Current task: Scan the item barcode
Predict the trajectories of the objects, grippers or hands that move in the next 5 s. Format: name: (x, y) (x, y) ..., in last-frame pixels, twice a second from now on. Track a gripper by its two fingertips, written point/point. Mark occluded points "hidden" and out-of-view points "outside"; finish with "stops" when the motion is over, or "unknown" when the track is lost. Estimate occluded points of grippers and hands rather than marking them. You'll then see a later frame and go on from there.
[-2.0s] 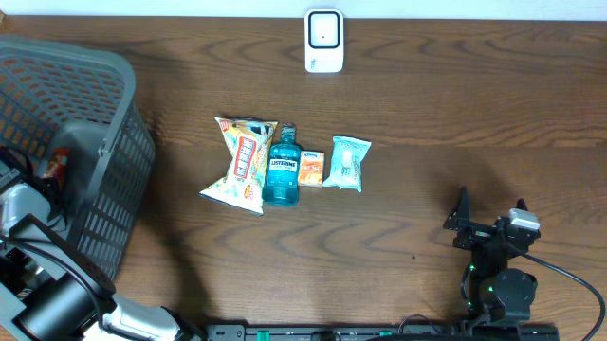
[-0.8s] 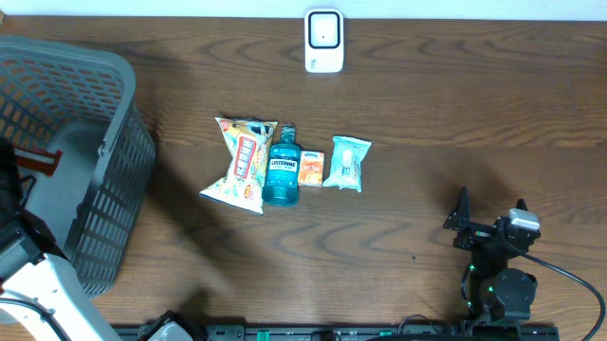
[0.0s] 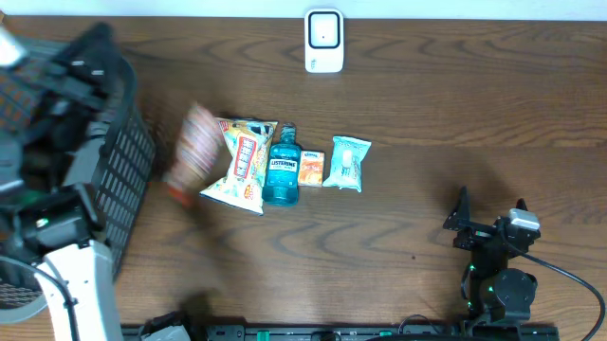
red candy bar: (193, 153) (166, 180) (166, 180) (166, 180) (166, 180) (167, 179) (174, 172) (188, 154) (203, 143) stops
robot's left gripper: (107, 26)/(107, 26) (221, 74)/(225, 72) (157, 133)/(196, 123) (162, 155)/(199, 149) (154, 167)/(190, 160) (167, 183)/(179, 180) (167, 159)/(168, 158) (172, 138)/(174, 138) (225, 127)/(237, 126) (172, 147)/(204, 138) (183, 152)/(215, 143)

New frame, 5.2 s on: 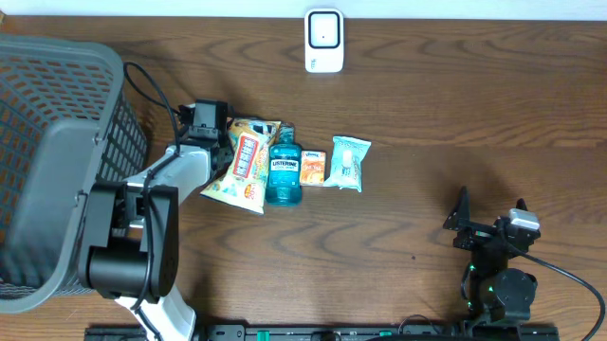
red candy bar: (202, 142) (200, 127) (226, 83) (366, 145) (384, 165) (378, 168) stops
robot's left gripper: (191, 152)/(214, 145) (189, 130)/(191, 129) (229, 95)/(231, 94) (366, 157)/(368, 158) (378, 166)/(380, 165) (360, 168)/(397, 167) (335, 107)/(385, 117) (206, 8)/(278, 23) (119, 33)/(204, 45) outside/(102, 158) outside/(101, 280)
robot's right gripper: (465, 187)/(518, 199) (465, 187)/(518, 199) (465, 187)/(518, 199) (465, 187)/(518, 199) (465, 187)/(518, 199) (465, 187)/(518, 199) (465, 187)/(518, 199) (465, 187)/(518, 199) (465, 187)/(518, 199) (465, 187)/(518, 199) (429, 193)/(468, 192)

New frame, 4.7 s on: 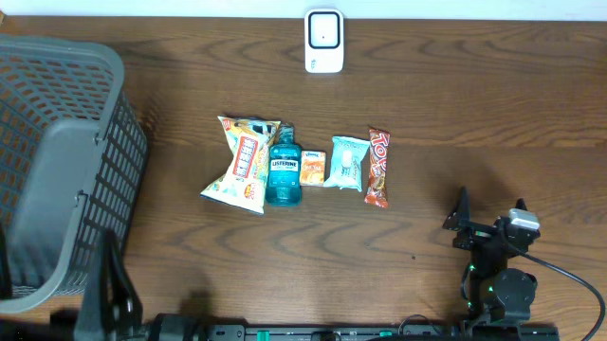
robot's left gripper: outside/(106, 222) outside/(107, 282) outside outside outside outside/(77, 282) (67, 227)/(139, 212) (73, 224)/(144, 209) stops
robot's right gripper: (465, 187)/(517, 198) (409, 206)/(435, 199) (394, 223)/(412, 210) (381, 247)/(394, 225) (382, 237)/(399, 222) (393, 203)/(430, 198) (317, 206)/(356, 186) (305, 190)/(333, 160) (313, 189)/(327, 167) (322, 175)/(322, 175) (325, 186)/(325, 186)

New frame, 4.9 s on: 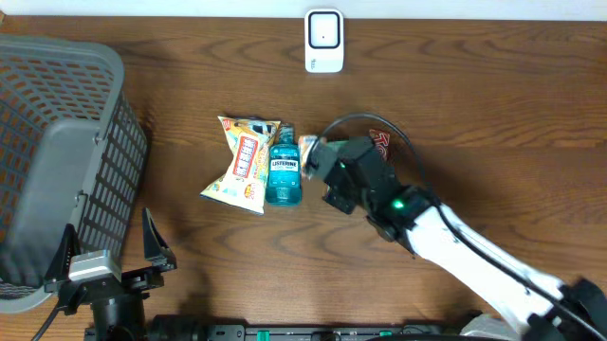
small orange tissue pack: (312, 155) (312, 181) (312, 207) (327, 195) (357, 138) hidden (338, 26) (343, 27) hidden hidden (590, 165)
robot's right gripper: (325, 170)/(325, 170) (318, 217)/(318, 217) (327, 241)/(327, 241) (340, 192)/(340, 192) (364, 148)/(364, 148) (348, 72)/(348, 72) (350, 39)/(350, 39) (359, 43)/(359, 43) (501, 34)/(501, 34) (596, 128)/(597, 128) (602, 139)/outside

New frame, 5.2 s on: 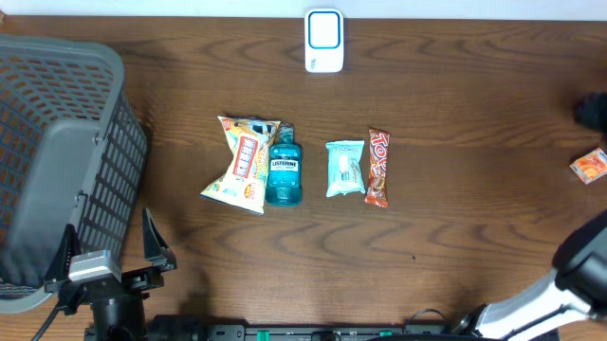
red candy bar: (378, 168) (378, 168) (378, 168) (378, 168) (378, 171) (362, 167) (348, 168) (338, 176) (328, 183) (322, 186) (317, 184)
robot's right gripper: (582, 97)/(602, 105) (428, 69)/(463, 78) (356, 127)/(388, 124) (370, 132)/(391, 133) (382, 144)/(389, 145) (364, 142)/(364, 142) (317, 140)/(317, 140) (298, 156)/(298, 156) (304, 173)/(304, 173) (284, 172)/(284, 172) (267, 157)/(278, 148)

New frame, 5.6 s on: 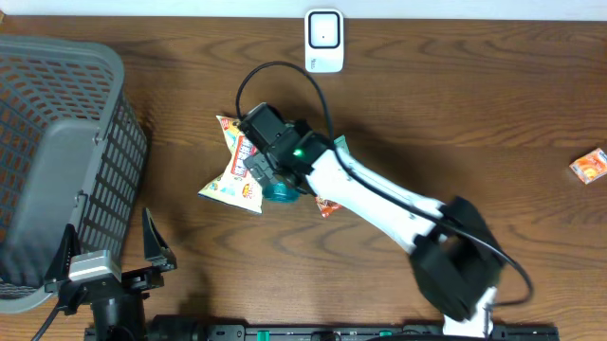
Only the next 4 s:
red candy bar: (312, 183) (311, 186) hidden hidden (301, 190) (294, 190) (281, 203) (300, 171) (329, 101)
robot's right gripper: (263, 162)/(301, 136) (309, 188)/(347, 165) (301, 190)/(330, 169) (319, 179)/(319, 179) (301, 190)/(301, 190) (281, 202)/(281, 202) (272, 210)/(272, 210) (294, 183)/(294, 183) (327, 97)/(327, 97)

